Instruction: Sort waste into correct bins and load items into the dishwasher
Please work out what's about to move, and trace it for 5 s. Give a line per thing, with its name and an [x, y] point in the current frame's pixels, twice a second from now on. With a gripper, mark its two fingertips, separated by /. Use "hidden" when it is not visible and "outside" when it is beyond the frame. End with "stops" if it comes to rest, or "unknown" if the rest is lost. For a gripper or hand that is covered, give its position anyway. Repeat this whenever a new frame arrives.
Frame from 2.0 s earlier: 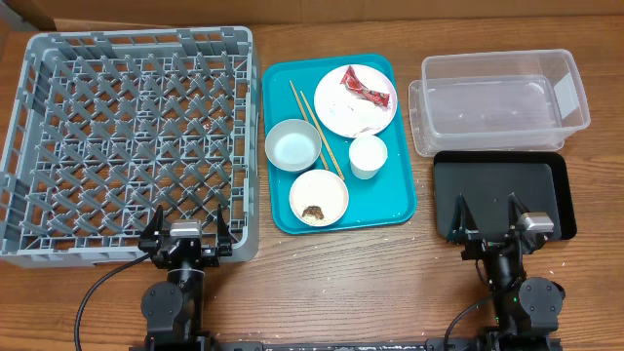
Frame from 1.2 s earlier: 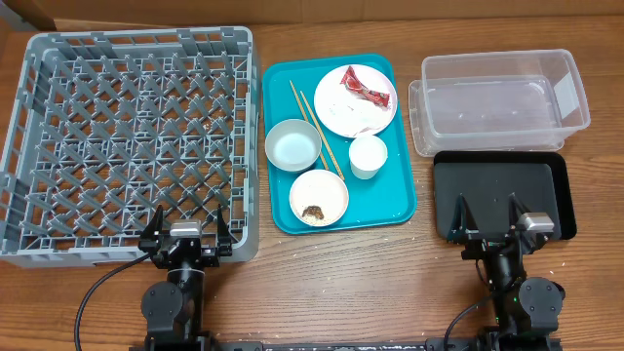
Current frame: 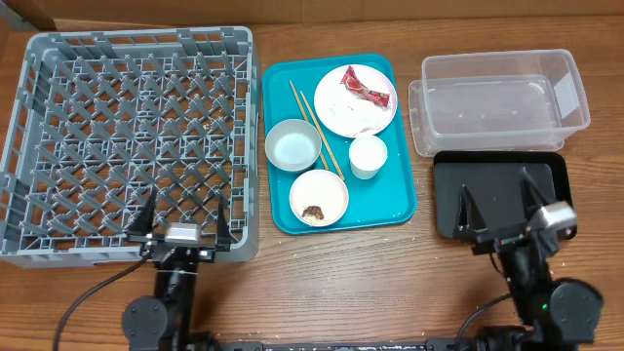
red wrapper: [364, 89] [364, 89] [363, 89] [361, 88] [359, 88] hidden hidden hidden [522, 111] stops
crumpled white napkin: [355, 107] [355, 107] [354, 107] [353, 106] [351, 105] [384, 74] [425, 35] [442, 75] [458, 115] stops
robot's left gripper: [157, 190]/[218, 195] [155, 130]/[217, 144] [179, 94]/[230, 105] [199, 119]/[243, 125] [198, 114]/[242, 121] stops
robot's right gripper: [458, 180]/[516, 166] [429, 85]/[481, 63] [356, 59]/[398, 37] [342, 96]/[375, 73] [347, 120]/[370, 104] [360, 111]/[360, 111] [456, 33]/[456, 33] [450, 83]/[490, 96] [340, 66]/[370, 64] [342, 115]/[348, 114] [396, 70]/[396, 70]

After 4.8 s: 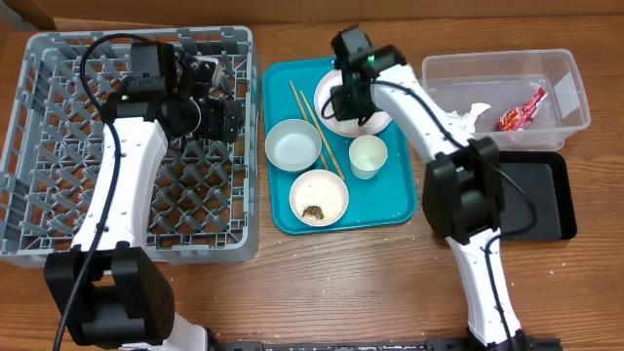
small pinkish-white bowl: [319, 198] [319, 198] [319, 198] [319, 198] [319, 198] [319, 197] [318, 194] [333, 179] [389, 152] [467, 134] [480, 159]
brown food scrap: [313, 212] [313, 212] [313, 212] [313, 212] [313, 212] [314, 211] [316, 207] [335, 191] [392, 164] [469, 143] [487, 171]
white rice: [320, 202] [320, 202] [320, 202] [320, 202] [320, 202] [320, 201] [320, 199] [335, 184] [391, 157] [470, 138] [490, 168]
robot's right gripper: [353, 112]/[353, 112] [458, 74]/[478, 80] [386, 82]/[418, 86] [301, 159]/[319, 162] [289, 184]/[303, 185] [289, 196]/[293, 196] [292, 196]/[292, 196] [301, 187]/[301, 187] [380, 143]/[380, 143] [446, 123]/[446, 123] [470, 148]/[471, 148]

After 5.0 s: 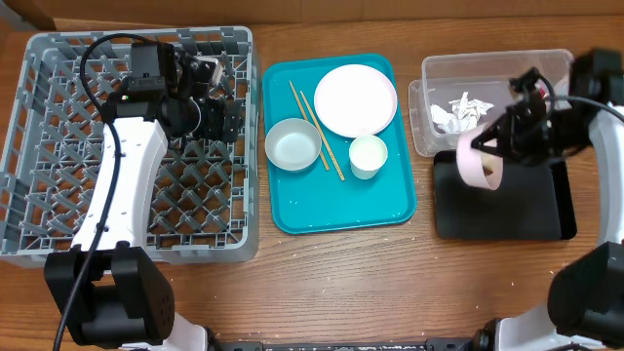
small pinkish-white bowl: [480, 159] [477, 165] [474, 171] [473, 172] [472, 172] [409, 179] [331, 189] [320, 196] [312, 200] stops
brown food scrap: [487, 171] [497, 198] [506, 225] [508, 230] [508, 230] hidden hidden hidden hidden [508, 230] [508, 230]
white rice: [490, 168] [486, 184] [482, 200] stops
robot's left gripper: [198, 114]/[242, 121] [198, 114]/[242, 121] [198, 114]/[242, 121] [198, 114]/[242, 121] [198, 114]/[242, 121] [198, 114]/[242, 121] [198, 114]/[242, 121] [198, 113]/[242, 120] [202, 111]/[245, 117] [243, 99]/[284, 104] [300, 86]/[341, 88]
robot's right gripper: [470, 148]/[471, 148] [489, 171]/[489, 171] [485, 170]/[485, 170] [495, 168]/[495, 168] [490, 168]/[490, 168] [377, 155]/[377, 155] [307, 190]/[307, 190] [292, 204]/[302, 200] [323, 140]/[342, 139] [380, 112]/[399, 115] [397, 111]/[417, 116]

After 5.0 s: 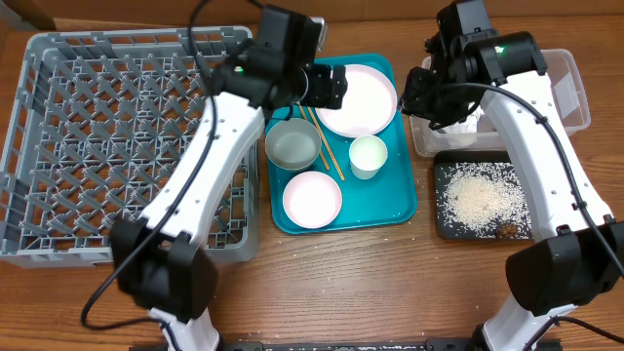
white cup: [368, 157] [368, 157] [368, 157] [368, 157] [368, 157] [368, 157] [368, 157] [368, 157] [362, 155] [344, 148] [338, 75]
robot's left gripper: [300, 83]/[342, 86] [277, 88]/[317, 84] [275, 90]/[318, 85] [274, 91]/[318, 86] [273, 91]/[319, 86] [273, 91]/[319, 86] [273, 91]/[319, 86] [273, 91]/[319, 86] [273, 91]/[319, 86] [280, 95]/[322, 90] [282, 70]/[286, 69]
robot's right gripper: [398, 111]/[418, 115] [376, 150]/[390, 152] [377, 158]/[393, 160] [378, 161]/[393, 162] [378, 157]/[390, 159] [378, 157]/[390, 159] [378, 157]/[390, 159] [379, 161]/[390, 162] [379, 156]/[382, 156] [364, 145]/[364, 145] [355, 72]/[355, 72]

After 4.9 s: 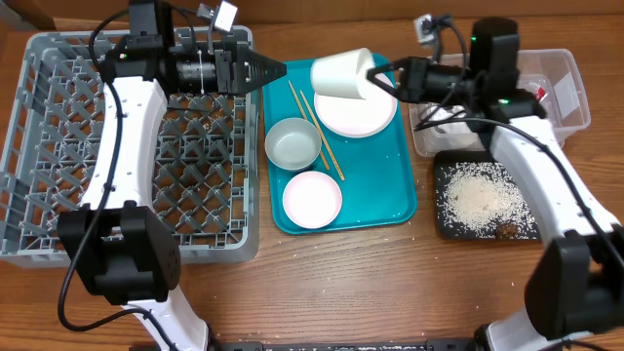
white cup: [343, 74] [303, 78] [301, 75] [302, 74] [223, 87] [199, 146] [210, 171] [219, 191] [223, 192] stops
robot's left gripper: [277, 70]/[285, 68] [299, 73]/[297, 75] [300, 74]/[298, 75] [294, 73]/[296, 74] [204, 93]/[225, 87] [179, 147]/[207, 140] [196, 173]/[222, 166] [202, 188]/[230, 182] [197, 165]/[242, 153] [218, 71]/[262, 59] [254, 56]/[301, 50]
robot's right gripper: [364, 74]/[364, 74] [327, 73]/[327, 73] [324, 72]/[324, 72] [321, 74]/[330, 75] [347, 103]/[374, 114] [355, 110]/[386, 121] [359, 114]/[392, 125] [360, 115]/[394, 127] [360, 117]/[394, 129] [377, 112]/[416, 122] [393, 116]/[435, 124]

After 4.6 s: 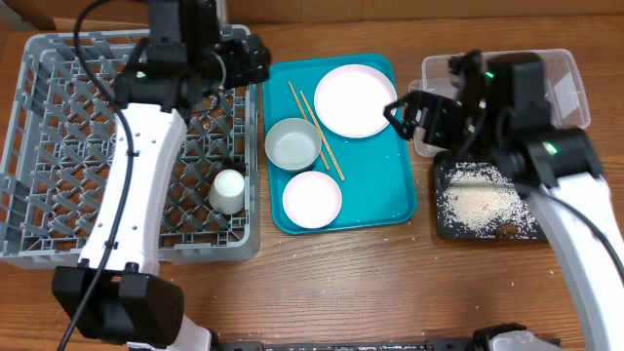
robot's left gripper: [226, 64]/[270, 53] [254, 56]/[302, 50] [254, 56]/[301, 50] [253, 59]/[300, 53] [254, 58]/[300, 52] [254, 58]/[300, 52] [254, 58]/[300, 52] [254, 58]/[300, 52] [254, 58]/[300, 52] [254, 58]/[300, 52] [253, 85]/[294, 79]

